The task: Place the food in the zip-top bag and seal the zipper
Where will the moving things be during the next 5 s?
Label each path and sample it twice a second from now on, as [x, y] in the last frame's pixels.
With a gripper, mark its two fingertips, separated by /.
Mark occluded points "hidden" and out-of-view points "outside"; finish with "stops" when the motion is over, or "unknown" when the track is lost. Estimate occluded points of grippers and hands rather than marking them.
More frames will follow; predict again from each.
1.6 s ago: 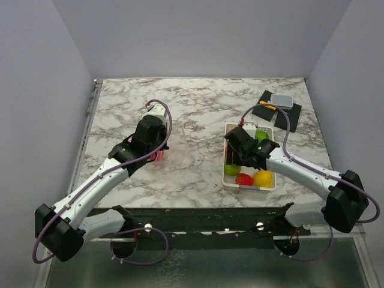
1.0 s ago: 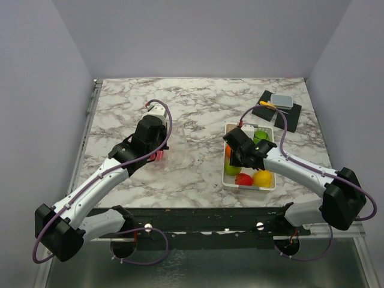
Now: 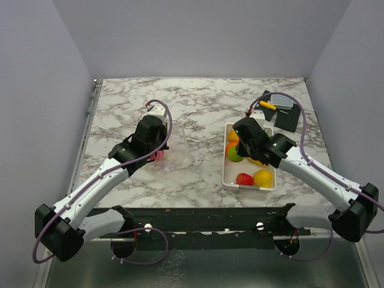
light green apple: [236, 154] [214, 150] [192, 147] [177, 147] [170, 155] stops
robot's right gripper: [240, 148]/[243, 148] [224, 140]/[227, 140] [195, 136]/[199, 136] [179, 141]/[182, 141] [172, 146]/[180, 146] [170, 143]/[184, 143] [193, 139]/[211, 139] [222, 138]/[241, 141] [236, 143]/[255, 148] [234, 146]/[251, 151] [229, 145]/[245, 151]

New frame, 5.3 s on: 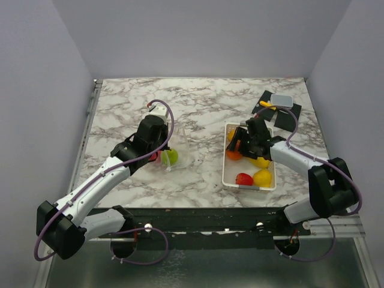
light green apple: [169, 157] [169, 157] [169, 157] [169, 157] [169, 157] [169, 157] [168, 157] [166, 158] [166, 150] stops
round orange: [234, 152] [237, 151] [239, 142] [212, 140] [195, 139] [179, 140] [177, 142] [174, 143] hidden hidden hidden
robot's right gripper: [229, 149]/[243, 154] [233, 148]/[245, 152] [234, 140]/[246, 143] [208, 140]/[221, 140] [185, 143]/[198, 141] [174, 141]/[188, 138] [168, 140]/[186, 137] [170, 142]/[188, 140] [183, 149]/[198, 150] [182, 153]/[193, 155] [182, 157]/[187, 159]

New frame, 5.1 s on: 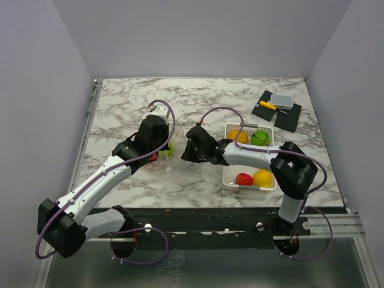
light green apple: [165, 149] [166, 147] [173, 142] [179, 148] [177, 150] [174, 151] [172, 152] stops
round orange: hidden hidden [162, 136] [166, 144] [164, 145] [162, 145] stops
pinkish red apple: [151, 154] [150, 154] [160, 155] [165, 161] [162, 161] [158, 161] [155, 161] stops
robot's left gripper: [167, 137]/[167, 137] [166, 137]/[166, 137] [158, 130]/[158, 130] [152, 131]/[152, 131] [158, 130]/[158, 130] [161, 134]/[161, 134] [162, 135]/[162, 135] [162, 137]/[162, 137] stops
robot's right gripper: [183, 158]/[186, 158] [185, 155]/[185, 155] [189, 138]/[189, 138] [197, 140]/[197, 140] [195, 143]/[195, 143] [193, 144]/[193, 144] [191, 141]/[201, 140] [208, 143]/[223, 143] [225, 160]/[242, 162] [231, 169]/[250, 172] [236, 174]/[255, 177]

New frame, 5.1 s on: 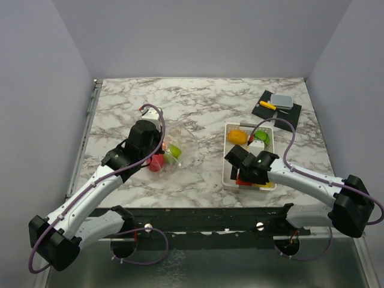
bright red strawberry-like fruit: [244, 180] [244, 179] [240, 167] [231, 153] [210, 134] [186, 136] [177, 146] [179, 155] stops
robot's right gripper: [237, 175]/[256, 179] [239, 179]/[254, 182] [239, 171]/[252, 174] [229, 150]/[243, 153] [206, 134]/[220, 135] [179, 134]/[193, 133] [168, 145]/[183, 143] [169, 148]/[187, 144] [185, 143]/[203, 140] [209, 147]/[229, 145] [232, 164]/[251, 163]

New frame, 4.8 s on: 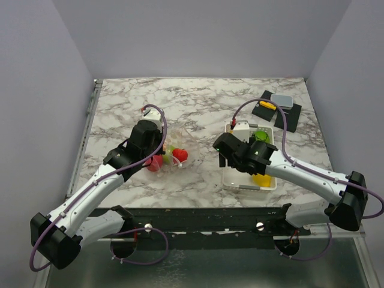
yellow lemon: [262, 177] [262, 177] [262, 177] [262, 178] [257, 179] [253, 179] [251, 170] [238, 151] [213, 140] [190, 138] [182, 141]
robot's right gripper: [225, 158]/[245, 157] [239, 165]/[261, 167] [249, 167]/[271, 170] [250, 170]/[271, 174] [248, 172]/[267, 176] [247, 173]/[261, 176] [245, 163]/[259, 166] [234, 141]/[249, 144] [205, 130]/[219, 131] [181, 131]/[196, 131] [175, 134]/[189, 133]

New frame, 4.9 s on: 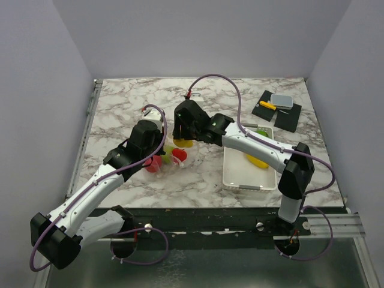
bright red strawberry-like fruit: [179, 155] [169, 163] [166, 166] stops
yellow lemon: [183, 140] [178, 148] [177, 152] stops
robot's right gripper: [176, 134]/[189, 133] [170, 135]/[188, 134] [177, 133]/[195, 132] [199, 137]/[218, 137] [224, 140]/[244, 141] [229, 138]/[249, 139] [229, 136]/[248, 138] [231, 132]/[250, 135] stops

